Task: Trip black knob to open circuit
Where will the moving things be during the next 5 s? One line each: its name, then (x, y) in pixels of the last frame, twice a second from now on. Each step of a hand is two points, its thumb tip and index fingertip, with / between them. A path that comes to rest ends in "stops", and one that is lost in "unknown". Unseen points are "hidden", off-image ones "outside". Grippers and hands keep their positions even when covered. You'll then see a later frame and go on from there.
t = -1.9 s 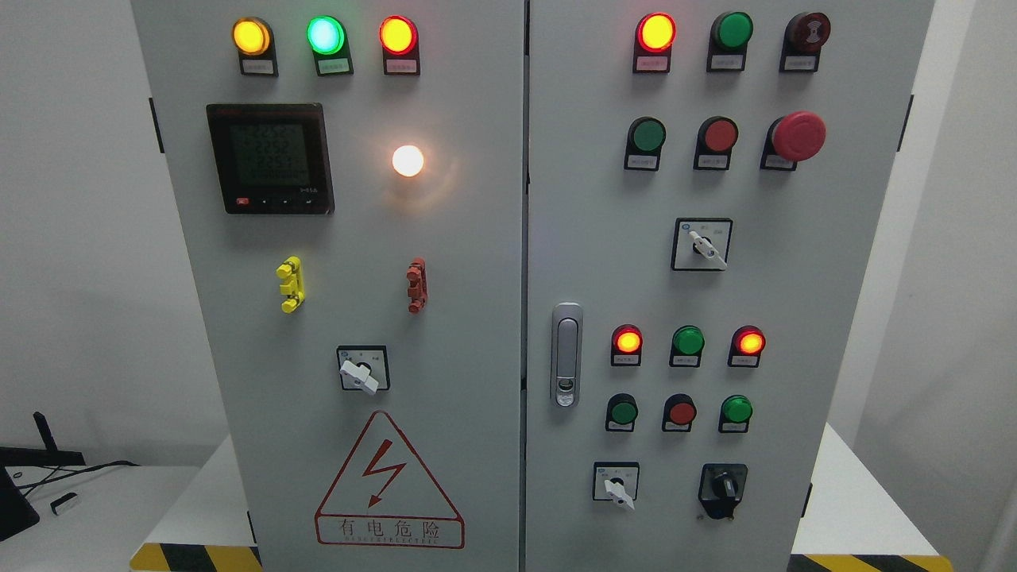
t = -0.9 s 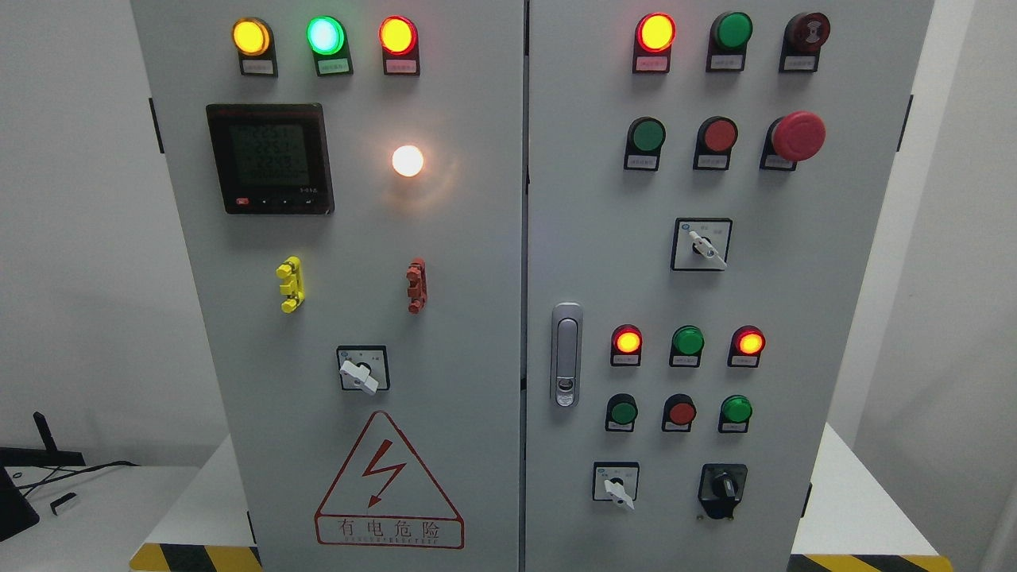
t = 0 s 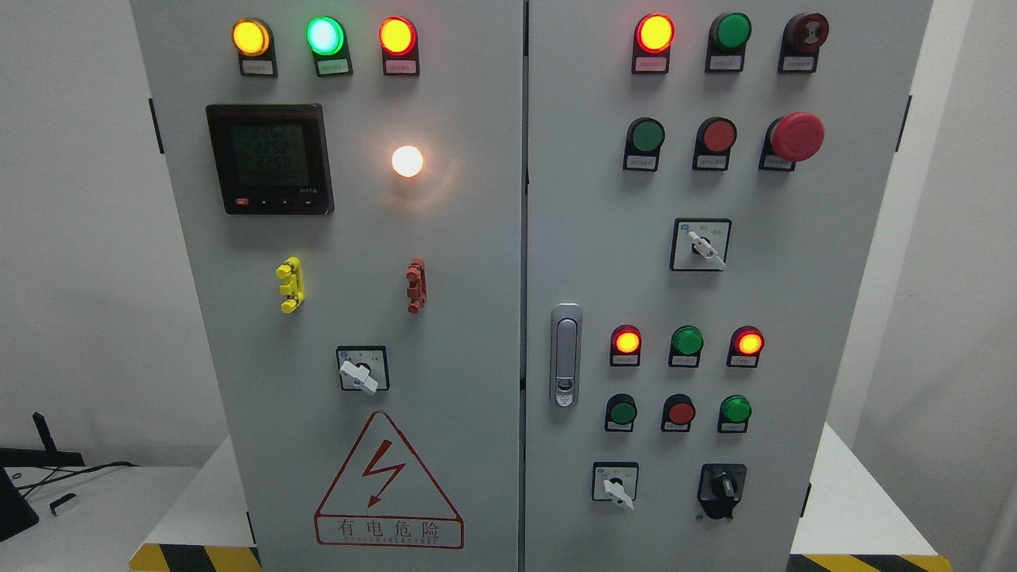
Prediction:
five-fingered robot hand: outside outside outside outside outside (825, 551)/(828, 529) (790, 544)/(793, 526) (757, 536)/(761, 521) (743, 526)/(744, 513) (736, 521)/(736, 509) (733, 520)/(734, 508)

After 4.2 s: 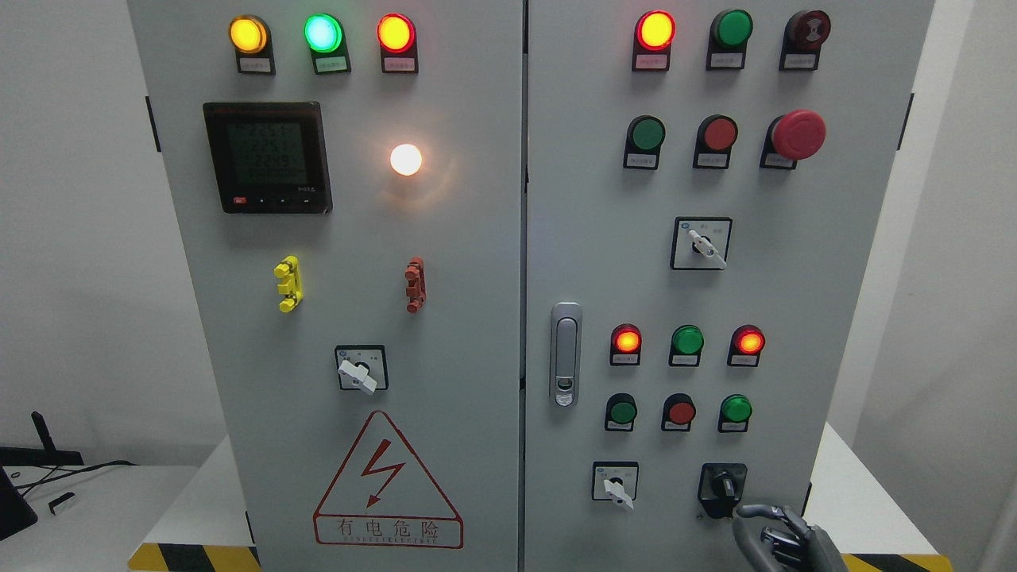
five-fingered robot hand: (737, 521)/(737, 510) (735, 520)/(735, 509) (732, 520)/(733, 507) (729, 518)/(731, 507) (718, 521)/(722, 508) (707, 521)/(714, 507) (700, 517)/(714, 505) (697, 518)/(715, 506) (699, 520)/(715, 510) (707, 527)/(720, 513) (717, 533)/(721, 519)

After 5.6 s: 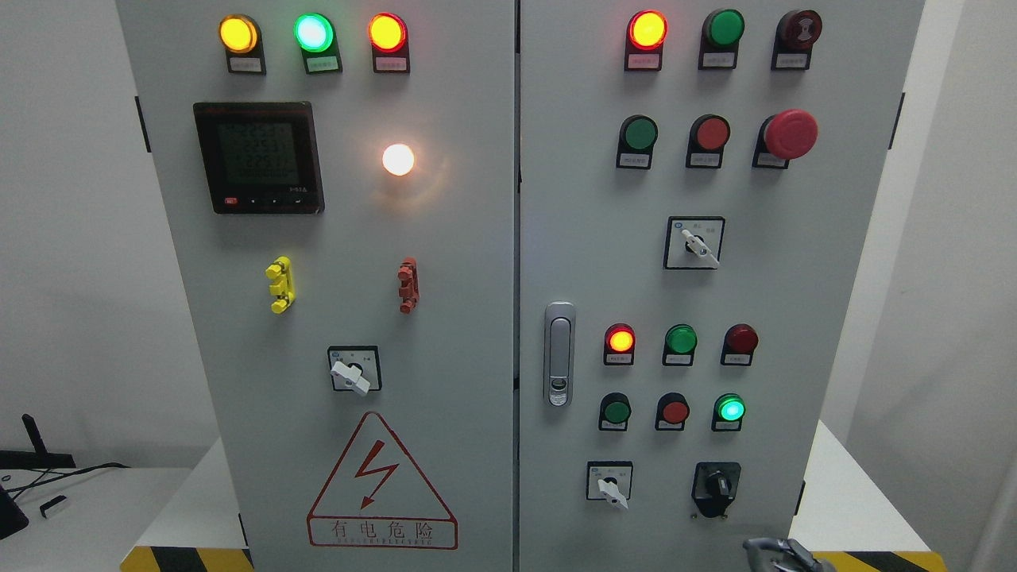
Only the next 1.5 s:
five-fingered robot hand: (753, 559)/(745, 543) (785, 569)/(780, 548) outside outside

